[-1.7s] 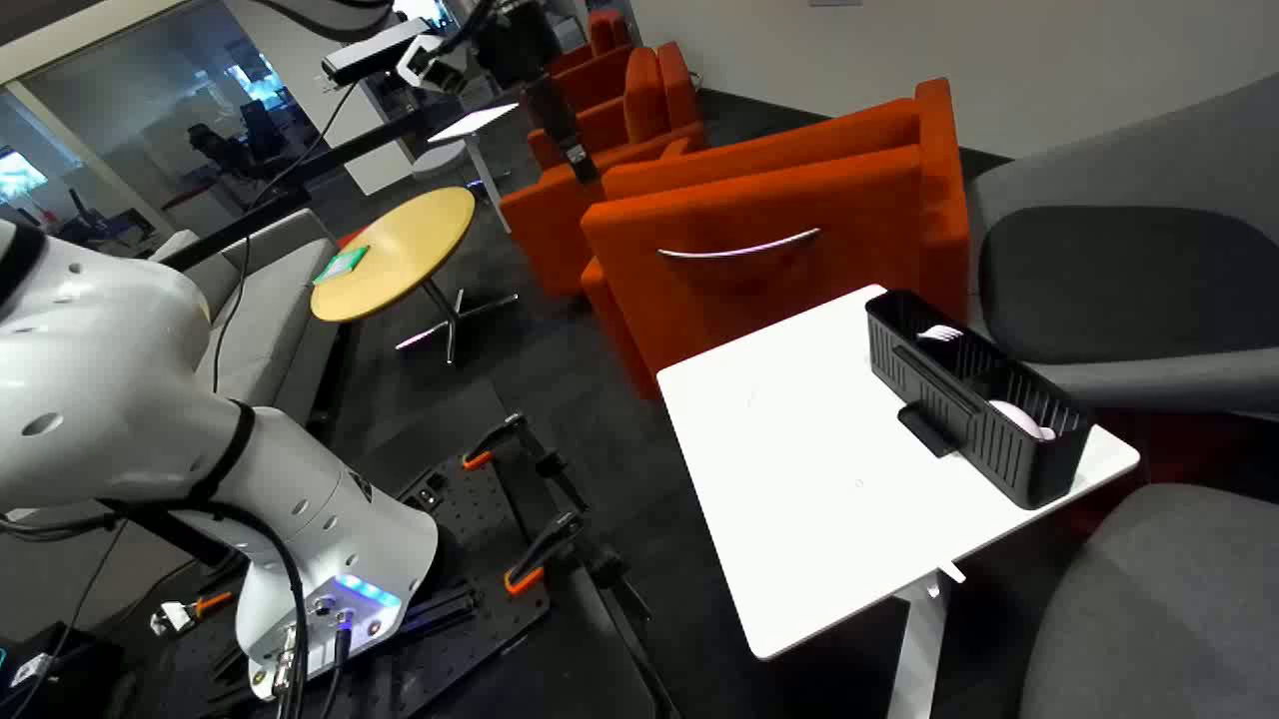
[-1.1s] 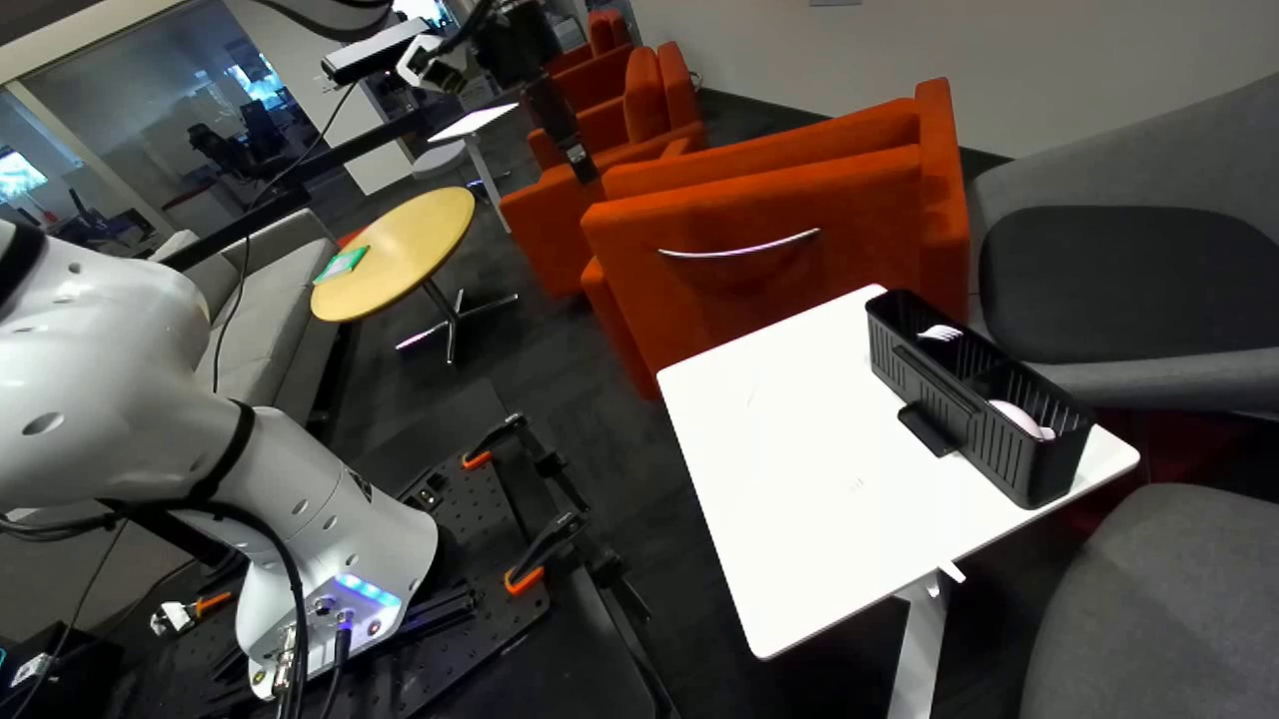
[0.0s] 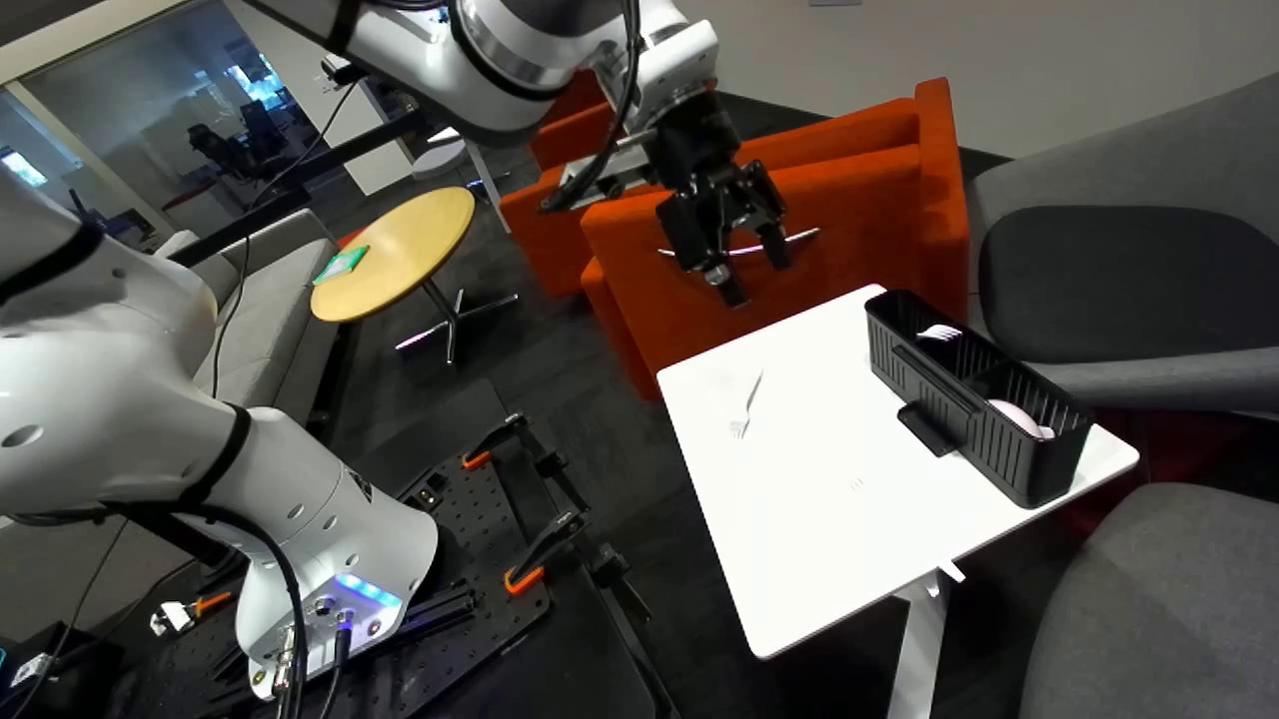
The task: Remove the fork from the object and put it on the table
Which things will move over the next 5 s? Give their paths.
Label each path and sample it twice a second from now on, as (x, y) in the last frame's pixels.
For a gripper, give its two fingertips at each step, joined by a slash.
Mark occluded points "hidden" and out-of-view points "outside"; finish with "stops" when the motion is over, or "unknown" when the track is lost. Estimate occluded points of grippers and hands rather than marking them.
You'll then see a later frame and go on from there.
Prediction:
gripper: (745, 299)/(785, 265) (765, 319)/(814, 280) (791, 310)/(845, 260) (853, 310)/(914, 254) (852, 315)/(911, 263) (869, 309)/(915, 269) (889, 318)/(917, 293) (900, 323)/(924, 302) (910, 316)/(927, 300) (914, 322)/(930, 308) (912, 331)/(926, 318)

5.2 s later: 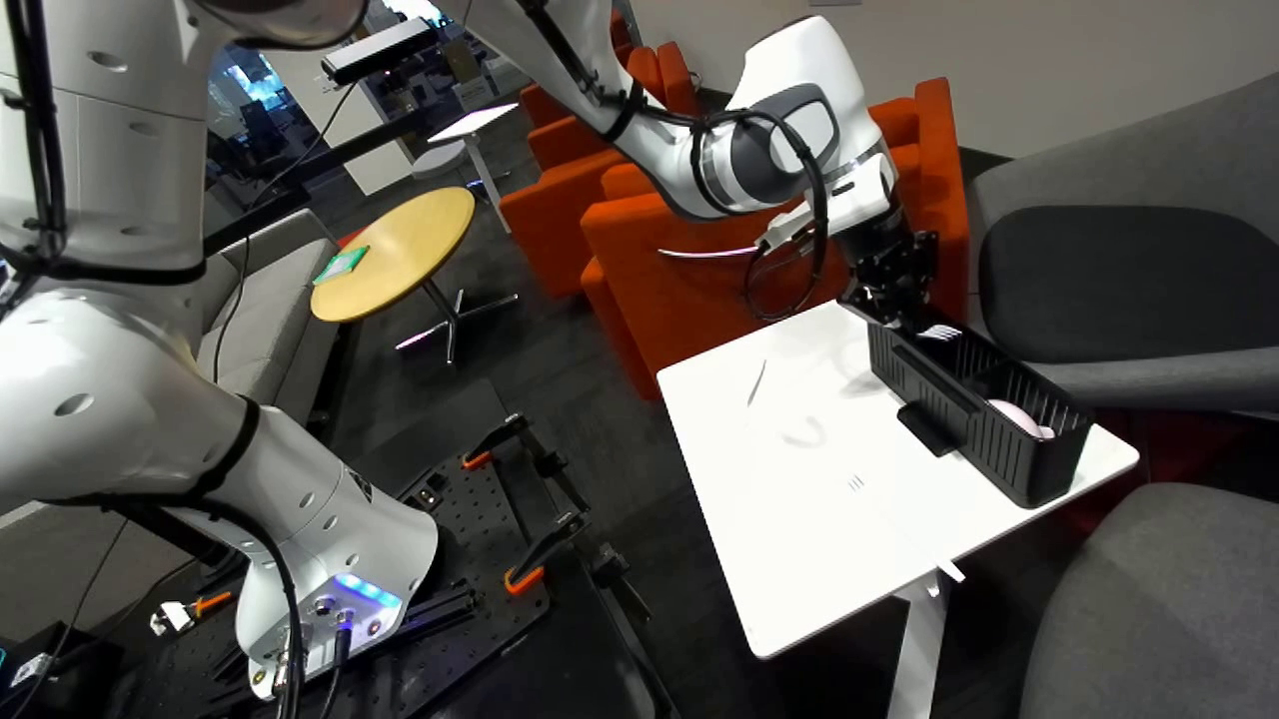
white plastic fork: (929, 342) (934, 337) (940, 327) (951, 277) (936, 197) (863, 218) (781, 256) (761, 328) (752, 396) (776, 413) (804, 431)
gripper: (910, 336)/(925, 322) (922, 340)/(936, 326) (932, 330)/(937, 325) (944, 281)/(949, 275) (932, 201)/(937, 195) (842, 187)/(847, 180) (772, 248)/(778, 242) (763, 329)/(770, 324) (754, 391)/(761, 388) (777, 399)/(784, 397) (797, 411)/(809, 408)

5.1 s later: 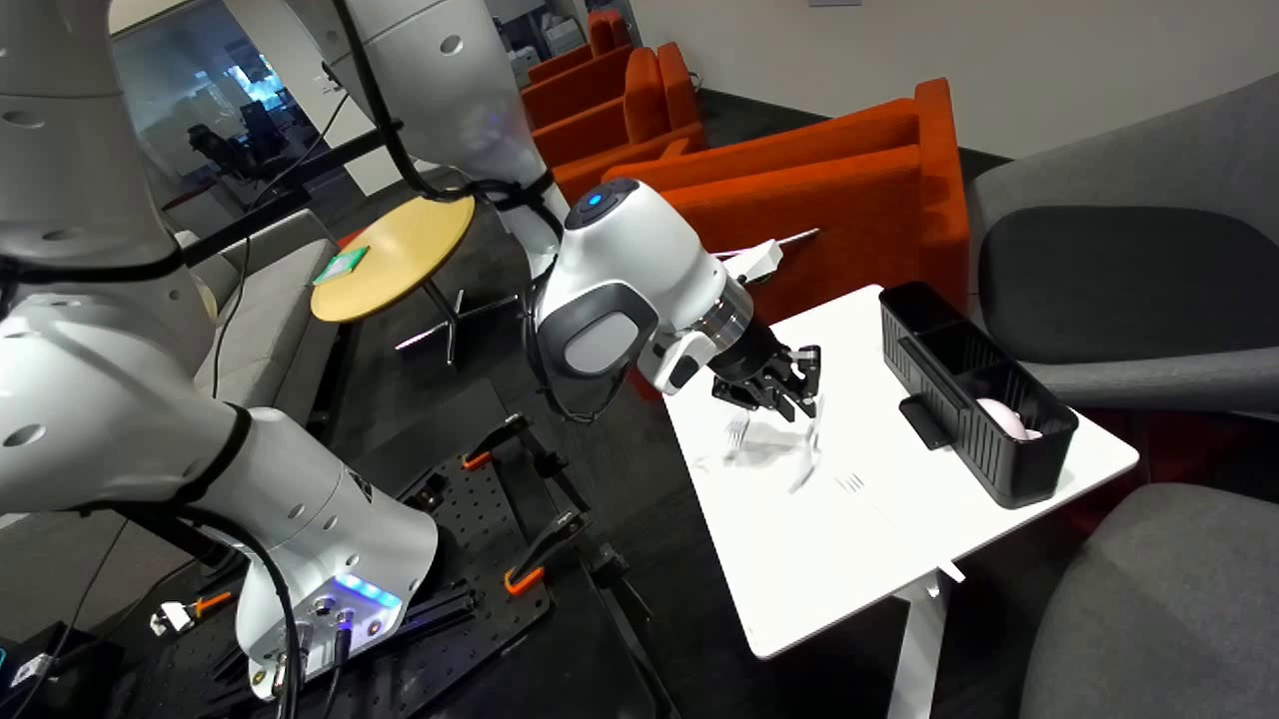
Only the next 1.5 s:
gripper: (796, 414)/(813, 410) (782, 415)/(838, 397) (759, 359)/(829, 322) (738, 291)/(814, 244)

